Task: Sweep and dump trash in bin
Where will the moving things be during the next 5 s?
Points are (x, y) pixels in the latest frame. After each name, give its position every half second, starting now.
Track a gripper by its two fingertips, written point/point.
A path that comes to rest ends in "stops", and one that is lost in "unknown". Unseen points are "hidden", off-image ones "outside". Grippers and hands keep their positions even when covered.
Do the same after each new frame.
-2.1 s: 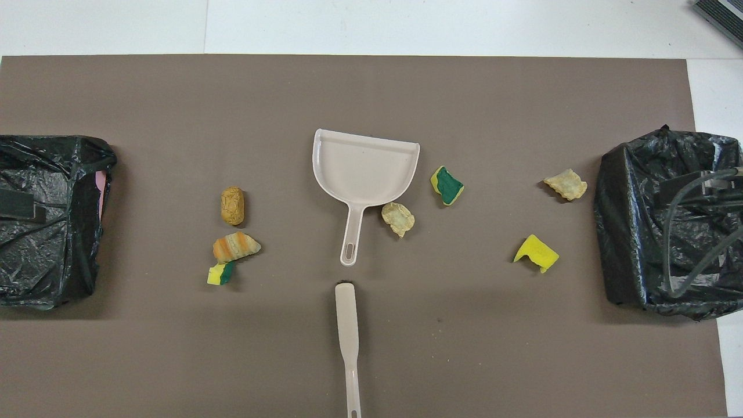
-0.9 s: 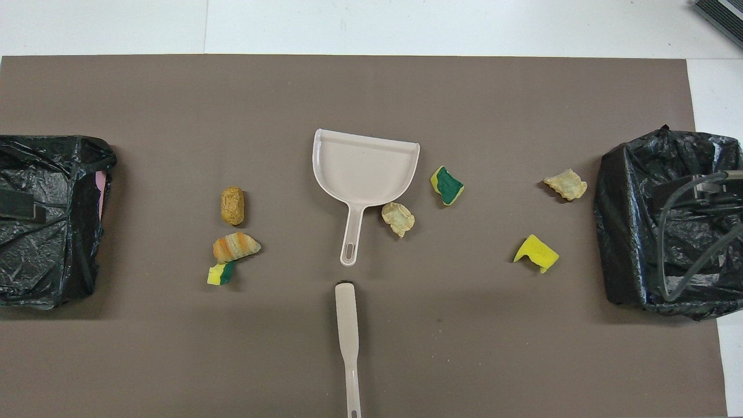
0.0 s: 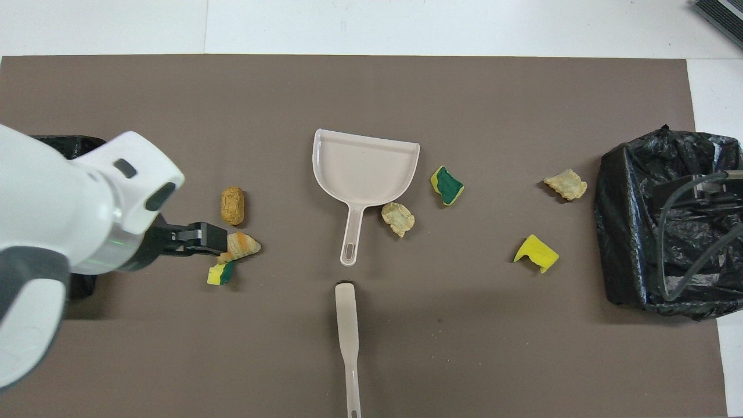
beige hand brush: (349, 352) (349, 352) (349, 352) (349, 352) (349, 352) (349, 352) (340, 348) (321, 340) (215, 297) (157, 240) (152, 235)
left gripper: (226, 233)/(226, 251) (308, 277)/(308, 296) (362, 338)/(362, 355) (340, 399)/(368, 399) (341, 391)/(363, 391) (345, 386)/(357, 386) (336, 379)/(347, 379) (316, 367)/(327, 367) (206, 320)/(217, 323) (150, 258)/(163, 258) (146, 251)/(159, 251)
right gripper: (654, 189)/(654, 207) (648, 190)/(648, 208) (609, 188)/(610, 206) (522, 160)/(524, 177) (462, 159)/(465, 176) (407, 169)/(411, 187) (368, 185)/(376, 200) (343, 204)/(360, 213) (341, 217)/(366, 222) (348, 225)/(359, 227) (351, 226)/(361, 228)

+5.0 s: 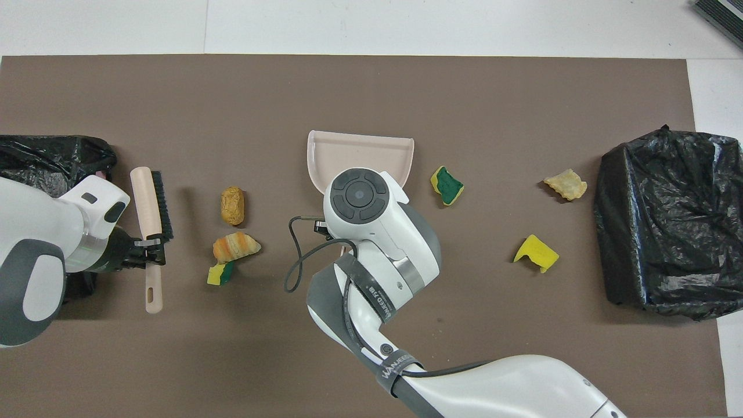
beige dustpan: (360, 182) (352, 180) (369, 173) (373, 196) (366, 221) (370, 234) (367, 238) (363, 237) stops
beige hand brush: (152, 235) (153, 237) (159, 252) (185, 292) (211, 295) (234, 277) (228, 257) (215, 250) (282, 273) (310, 270) (241, 207)
brown nugget: (233, 206) (233, 206) (233, 206) (233, 206) (233, 206) (236, 199) (242, 192) (246, 195) (288, 190) stops
striped croissant piece: (237, 246) (237, 246) (237, 246) (237, 246) (237, 246) (254, 227) (266, 217) (270, 219) (304, 222) (359, 224) (359, 224)
small yellow-green sponge scrap: (221, 273) (221, 273) (221, 273) (221, 273) (223, 273) (249, 252) (257, 241) (265, 244) (310, 248) (341, 245) (337, 244)
left gripper: (146, 251)/(159, 251) (147, 253)/(160, 253) (154, 267)/(167, 267) (184, 306)/(195, 303) (212, 309)/(224, 305) (235, 293)/(247, 289) (222, 275)/(234, 275) (209, 268)/(222, 268) (276, 294)/(289, 294) (301, 294)/(313, 296) (227, 232)/(240, 236)
right gripper: (351, 226)/(361, 228) (356, 229)/(367, 226) (394, 217)/(404, 211) (430, 222)/(434, 212) (426, 233)/(427, 223) (419, 241)/(419, 231) (414, 242)/(414, 231) stops

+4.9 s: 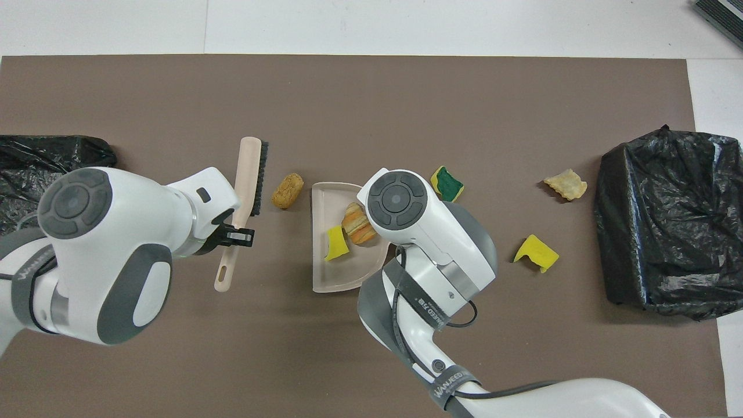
beige dustpan: (360, 237) (360, 237) (360, 237) (360, 237) (359, 236) (367, 222) (437, 196) (551, 171) (727, 213) (742, 235) (742, 236)
beige hand brush: (243, 209) (237, 192) (263, 203) (298, 260) (295, 260) (252, 242) (247, 270) (309, 306) (361, 336) stops
brown nugget: (288, 190) (288, 190) (295, 197) (337, 240) (336, 257) (344, 245) (411, 222) (516, 199) (697, 239) (716, 258) (679, 254)
striped croissant piece: (359, 224) (359, 224) (360, 225) (367, 230) (365, 229) (375, 215) (441, 189) (547, 168) (732, 207) (740, 228) (717, 219)
small yellow-green sponge scrap: (337, 244) (337, 244) (339, 247) (356, 268) (359, 266) (371, 254) (441, 229) (546, 210) (729, 251) (741, 273) (726, 259)
left gripper: (229, 235)/(241, 238) (221, 215)/(233, 219) (247, 221)/(259, 226) (284, 277)/(295, 281) (281, 278)/(293, 281) (244, 260)/(257, 260) (242, 287)/(254, 287) (307, 328)/(320, 327) (359, 360)/(370, 359) (360, 361)/(373, 360) (353, 359)/(378, 357)
right gripper: (409, 242)/(409, 231) (409, 242)/(409, 231) (409, 242)/(409, 231) (409, 243)/(409, 232) (412, 242)/(412, 232) (433, 230)/(433, 219) (517, 201)/(517, 190) (618, 181)/(619, 168) outside outside outside

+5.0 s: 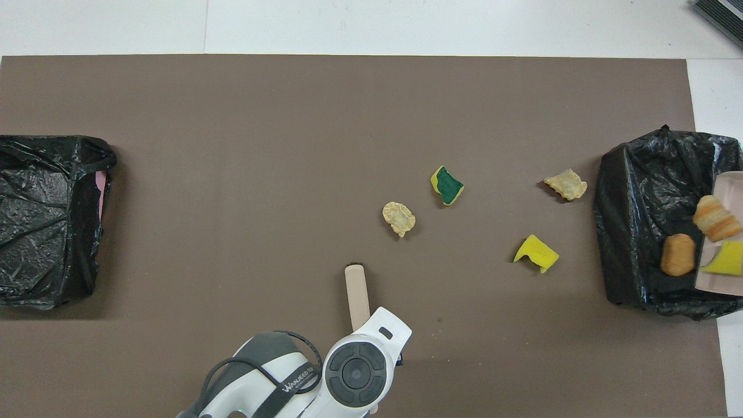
beige dustpan: (742, 236) (742, 236) (742, 236) hidden (742, 226) hidden (721, 217) (670, 189) (593, 168) (467, 159) (419, 151)
striped croissant piece: (716, 218) (687, 224) (686, 223) (686, 223) (686, 223) hidden hidden (686, 223) stops
small yellow-green sponge scrap: (726, 259) (730, 256) (734, 255) hidden (727, 239) hidden hidden (719, 246) hidden (719, 246) (719, 246)
left gripper: (353, 359)/(378, 356) (358, 319)/(381, 313) (324, 289)/(336, 279) (244, 261)/(247, 246) (156, 240)/(157, 222) (110, 229)/(110, 211) (80, 230)/(80, 211) (89, 235)/(89, 215) (85, 227)/(85, 208) stops
right gripper: outside outside outside outside outside outside outside outside (641, 232)/(651, 224) (476, 219)/(489, 215) (418, 203)/(431, 202)

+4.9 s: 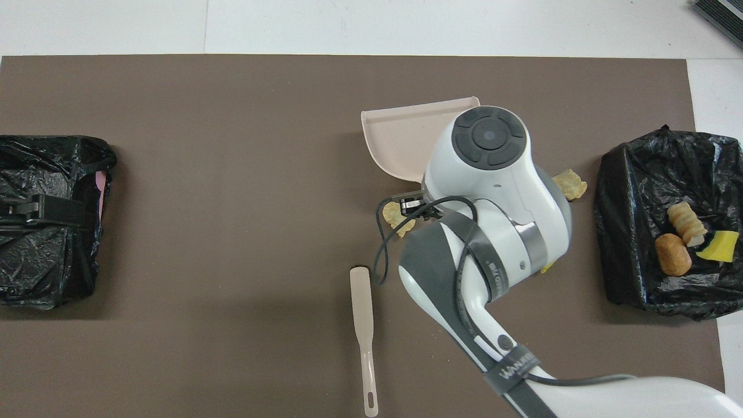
beige dustpan: (425, 152) (378, 146) (369, 147) stops
left gripper: (85, 223)/(85, 204) (85, 223)/(85, 205) (87, 224)/(87, 206) (125, 197)/(124, 179) (211, 180)/(211, 163) (306, 184)/(306, 167) (378, 189)/(381, 175) (364, 183)/(387, 178) (361, 181)/(382, 178) (362, 183)/(377, 183) (361, 187)/(371, 187)
right gripper: (425, 204)/(438, 203) (374, 190)/(385, 190) (363, 186)/(375, 186) (356, 227)/(382, 227) (354, 290)/(380, 290) (353, 336)/(379, 336) (354, 365)/(381, 364) (354, 366)/(381, 365) (355, 366)/(379, 365) (361, 366)/(373, 365) (363, 369)/(375, 368)

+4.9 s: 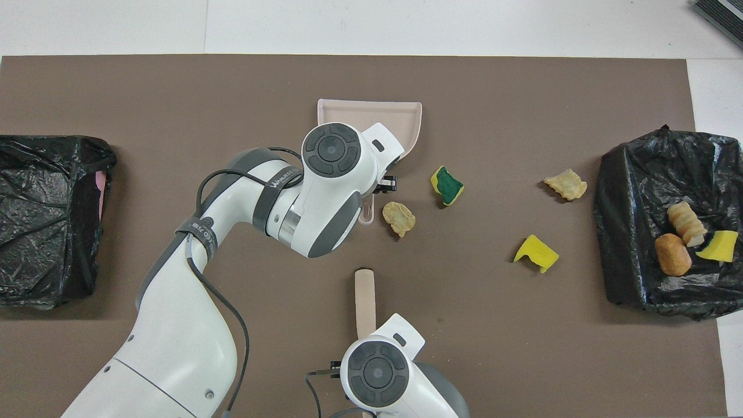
beige dustpan: (369, 147) (367, 147) (366, 137) (252, 173) (262, 210) (281, 222) (295, 230) (302, 234) (308, 236) stops
beige hand brush: (367, 339) (371, 344) (404, 337) (549, 270) (602, 228) (591, 221) (555, 218) (483, 221) (421, 228) (355, 247) (437, 235)
green sponge scrap with yellow edge: (447, 186) (447, 186) (447, 186) (447, 186) (447, 186) (447, 186) (435, 184) (405, 178) (377, 178) (308, 209) (306, 210)
rounded pale pastry piece: (398, 218) (398, 218) (398, 218) (398, 218) (398, 218) (398, 218) (398, 218) (398, 218) (395, 219) (334, 251) (333, 252)
flat pale pastry piece: (565, 185) (565, 185) (565, 185) (565, 185) (565, 185) (561, 183) (529, 183) (459, 186) (398, 194) (329, 220) (331, 222)
left gripper: (362, 187)/(373, 187) (358, 186)/(368, 187) (346, 180)/(356, 183) (174, 181)/(177, 194) (188, 206)/(189, 218) (210, 223)/(211, 235) (226, 236)/(227, 247) (232, 242)/(234, 253) (238, 245)/(240, 257) stops
right gripper: (362, 368)/(374, 367) (367, 373)/(378, 372) (397, 362)/(410, 362) (544, 286)/(557, 285) (602, 249)/(613, 247) (592, 243)/(603, 240) (555, 239)/(567, 236) (483, 240)/(495, 237) (421, 249)/(433, 246) (357, 272)/(369, 269) (439, 254)/(450, 250)

